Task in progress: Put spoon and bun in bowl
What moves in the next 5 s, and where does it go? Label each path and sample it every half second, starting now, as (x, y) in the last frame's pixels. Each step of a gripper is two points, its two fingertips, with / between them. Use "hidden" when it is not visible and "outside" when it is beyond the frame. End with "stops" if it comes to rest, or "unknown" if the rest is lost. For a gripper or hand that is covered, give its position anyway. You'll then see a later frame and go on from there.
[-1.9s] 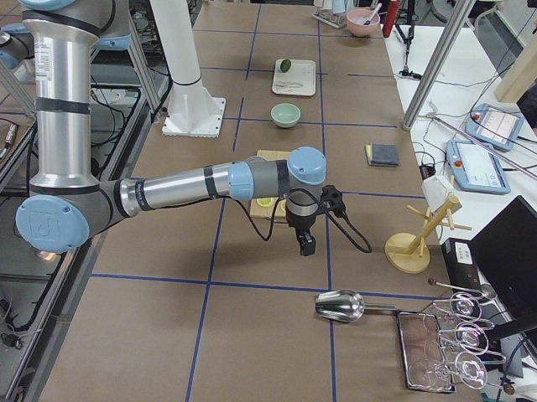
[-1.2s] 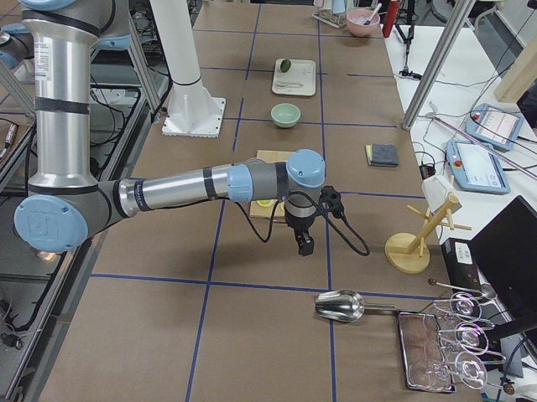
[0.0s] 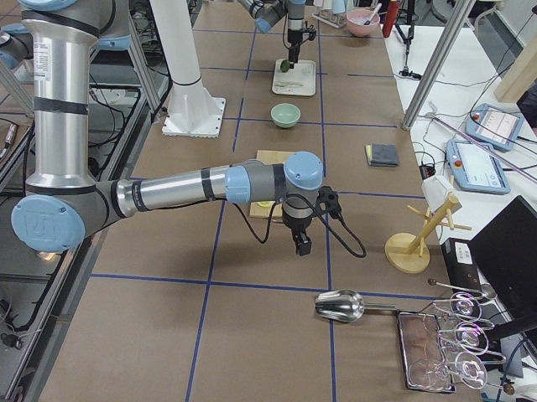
white spoon: (289, 85) (289, 85) (289, 85) (289, 85) (289, 85) (292, 90) (294, 99) (294, 108) (294, 115) stops
robot's left gripper: (295, 63)/(292, 68) (299, 69)/(297, 77) (295, 77)/(293, 85) (293, 81)/(292, 88) (294, 84)/(294, 86) (301, 88)/(300, 90) (302, 103)/(301, 104) (299, 107)/(298, 109) (299, 98)/(296, 106) (312, 70)/(308, 79) (316, 48)/(311, 58)
robot's right gripper: (289, 225)/(300, 251) (288, 223)/(298, 250) (287, 224)/(297, 250) (287, 224)/(297, 251) (287, 224)/(297, 250) (287, 222)/(297, 249) (287, 215)/(296, 242) (286, 213)/(296, 240) (286, 200)/(293, 226) (287, 168)/(290, 191) (283, 143)/(281, 162)

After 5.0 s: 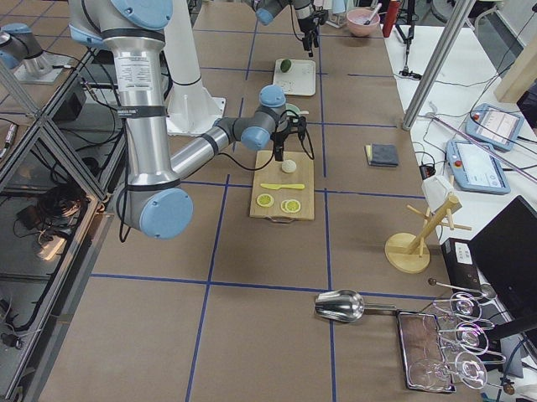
white round bun: (289, 166) (289, 166) (289, 166) (289, 166) (289, 166) (288, 154) (287, 134) (286, 114) (285, 110) (282, 116) (282, 116)
robot's left gripper: (316, 48)/(311, 57) (316, 46)/(311, 54) (316, 46)/(311, 55) (316, 46)/(311, 55) (317, 46)/(311, 55) (316, 46)/(311, 55) (316, 45)/(311, 54) (316, 45)/(311, 54) (317, 45)/(311, 54) (320, 37)/(313, 46) (325, 11)/(317, 20)
robot's right gripper: (283, 143)/(281, 161) (285, 146)/(282, 161) (287, 153)/(285, 167) (288, 158)/(286, 170) (288, 162)/(287, 168) (291, 154)/(291, 155) (290, 116)/(289, 117) (285, 103)/(284, 105) (285, 102)/(283, 108) (292, 101)/(287, 117) (299, 134)/(297, 152)

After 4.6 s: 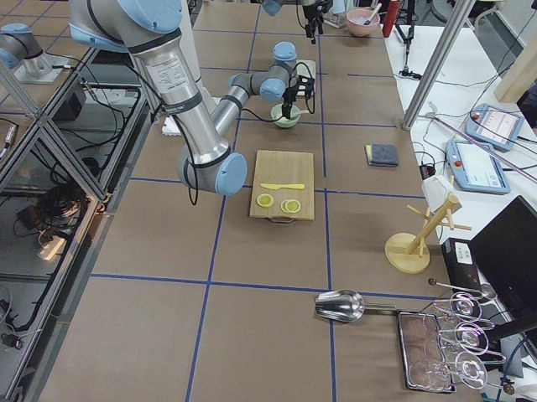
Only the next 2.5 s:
robot's left gripper: (321, 34)/(314, 43) (325, 7)/(316, 15) outside outside outside outside
robot's right gripper: (293, 104)/(288, 120) (301, 140)/(299, 159) (300, 190)/(302, 213) (294, 217)/(298, 243) stops

